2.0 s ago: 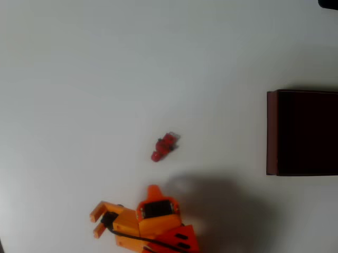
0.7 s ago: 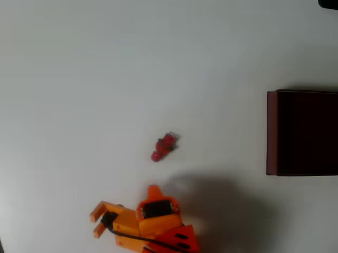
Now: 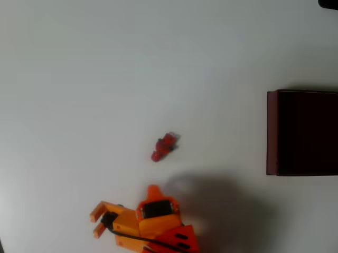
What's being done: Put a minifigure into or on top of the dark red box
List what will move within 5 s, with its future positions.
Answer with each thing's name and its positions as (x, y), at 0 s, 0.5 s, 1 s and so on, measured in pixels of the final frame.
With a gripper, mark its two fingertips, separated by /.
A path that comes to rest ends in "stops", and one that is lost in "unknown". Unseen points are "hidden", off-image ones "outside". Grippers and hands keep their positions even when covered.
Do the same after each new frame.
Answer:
gripper: (153, 191)/(153, 191) (153, 190)/(153, 189) (150, 190)/(151, 189) (152, 196)/(160, 192) (143, 194)/(154, 192) (140, 194)/(157, 196) (139, 177)/(159, 181) (148, 178)/(168, 188) (143, 168)/(163, 178) (145, 161)/(165, 171) (152, 156)/(172, 165)

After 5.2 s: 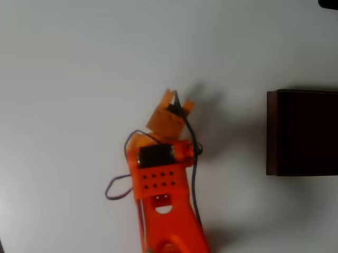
gripper: (152, 153)/(172, 162) (154, 147)/(174, 157) (154, 142)/(174, 150) (157, 135)/(177, 144) (163, 138)/(180, 145) (163, 140)/(177, 145) (163, 140)/(171, 143) (164, 144)/(169, 145) (176, 141)/(181, 142) (226, 118)/(231, 115) (292, 122)/(296, 120)

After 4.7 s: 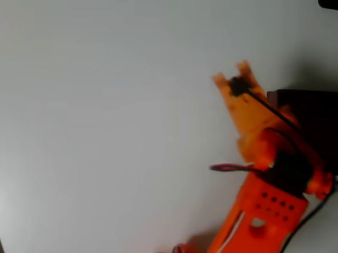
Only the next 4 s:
gripper: (261, 127)/(266, 124) (297, 123)/(301, 121) (292, 123)/(308, 115) (263, 123)/(278, 113) (180, 155)/(181, 154) (146, 181)/(146, 181) (142, 190)/(142, 190) (136, 194)/(136, 193) (136, 194)/(136, 194)

